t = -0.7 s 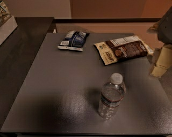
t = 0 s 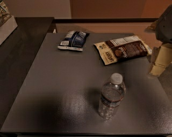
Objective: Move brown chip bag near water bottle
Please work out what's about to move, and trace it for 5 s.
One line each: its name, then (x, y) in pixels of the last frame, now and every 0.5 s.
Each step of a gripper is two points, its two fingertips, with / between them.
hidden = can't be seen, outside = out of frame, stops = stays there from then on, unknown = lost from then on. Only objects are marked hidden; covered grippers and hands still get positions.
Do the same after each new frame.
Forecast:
brown chip bag: (124, 50) (124, 50) (124, 50) (124, 50) (124, 50) (124, 50) (124, 50) (124, 49) (125, 47) (126, 45) (128, 43)
robot gripper: (152, 77)/(145, 31) (143, 72)/(136, 29) (134, 66)/(128, 28) (126, 61)/(120, 26) (121, 59)/(114, 27) (119, 59)/(112, 29) (119, 60)/(112, 33) (118, 59)/(111, 40) (117, 56)/(112, 43) (117, 50)/(113, 43) (119, 44)/(115, 37)

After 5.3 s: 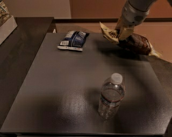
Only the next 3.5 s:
brown chip bag: (129, 41) (125, 43) (121, 45) (114, 55) (111, 64) (108, 68) (106, 71) (103, 77)
robot gripper: (120, 40)/(117, 33) (117, 41)/(113, 34) (113, 42)/(110, 35) (106, 52)/(102, 44) (101, 60)/(98, 52) (98, 65)/(95, 57) (96, 70)/(93, 62) (100, 79)/(90, 52)

